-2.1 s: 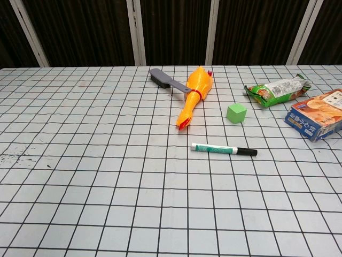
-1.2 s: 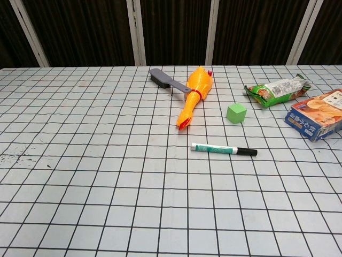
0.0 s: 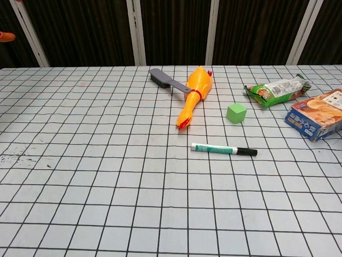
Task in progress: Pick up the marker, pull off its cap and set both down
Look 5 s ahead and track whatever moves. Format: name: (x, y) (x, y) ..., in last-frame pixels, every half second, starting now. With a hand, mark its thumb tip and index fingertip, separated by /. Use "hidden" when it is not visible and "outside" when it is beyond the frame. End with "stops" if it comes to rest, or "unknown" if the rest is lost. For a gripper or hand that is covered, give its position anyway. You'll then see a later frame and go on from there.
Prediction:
left robot hand: (14, 37)/(20, 0) (87, 31)/(93, 8) (132, 54)/(139, 40) (156, 85)/(164, 75) (182, 112)/(190, 104) (206, 137)/(213, 128) (206, 150)/(210, 139) (213, 153)/(218, 142) (214, 152)/(218, 142) (210, 154)/(214, 143) (211, 155)/(215, 145)

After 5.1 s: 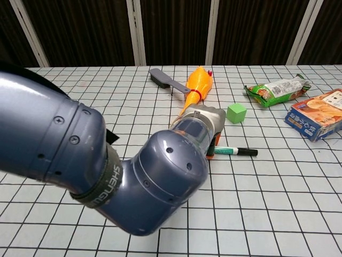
green and white marker: (220, 150) (218, 150) (218, 149) (219, 149) (224, 145) (207, 122) (165, 90) (165, 86) (177, 88) (188, 89) (190, 88)
black marker cap: (247, 152) (246, 153) (246, 154) (247, 154) (252, 151) (237, 127) (196, 92) (197, 88) (209, 92) (220, 93) (221, 91)
left robot hand: (211, 156)/(215, 146) (208, 155)/(213, 145) (209, 154)/(213, 145) (209, 154)/(213, 144) (214, 149)/(219, 139) (198, 126)/(201, 116) (156, 94)/(159, 85) (156, 89)/(159, 81) (168, 92)/(171, 83) (179, 93)/(182, 84) (180, 92)/(183, 83)
right robot hand: outside outside outside outside outside outside (339, 147)/(328, 105) (295, 127)/(288, 95) (239, 101)/(238, 81) (222, 97)/(222, 80) (217, 98)/(218, 83)

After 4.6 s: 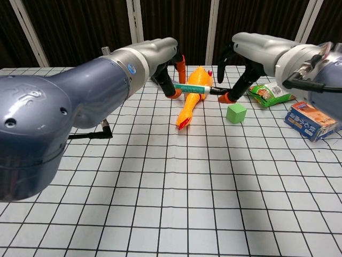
green and white marker: (189, 88) (190, 88) (190, 89) (191, 89) (192, 88) (192, 88) (192, 89) (195, 89) (196, 89) (196, 88) (190, 89)
black marker cap: (221, 92) (221, 91) (221, 92) (222, 93) (223, 93) (223, 93) (223, 94) (226, 95) (227, 95) (229, 93) (239, 96)
right robot hand: (220, 99)/(220, 82) (217, 97)/(218, 83) (218, 96)/(220, 84) (224, 96)/(227, 85) (226, 98)/(228, 87) (224, 98)/(226, 88) (224, 97)/(226, 87) (223, 98)/(225, 89) (222, 98)/(224, 89) (224, 97)/(227, 88) (234, 100)/(237, 92)

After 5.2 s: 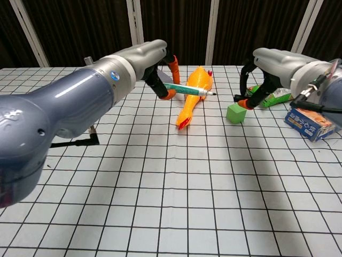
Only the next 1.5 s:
green and white marker: (185, 90) (125, 97) (107, 131) (111, 147)
black marker cap: (244, 99) (261, 125) (253, 139) (250, 138)
left robot hand: (174, 92)/(177, 84) (116, 100)/(121, 92) (99, 126)/(106, 104) (102, 131)/(115, 90)
right robot hand: (239, 103)/(243, 95) (258, 128)/(260, 120) (254, 145)/(252, 122) (255, 149)/(250, 103)

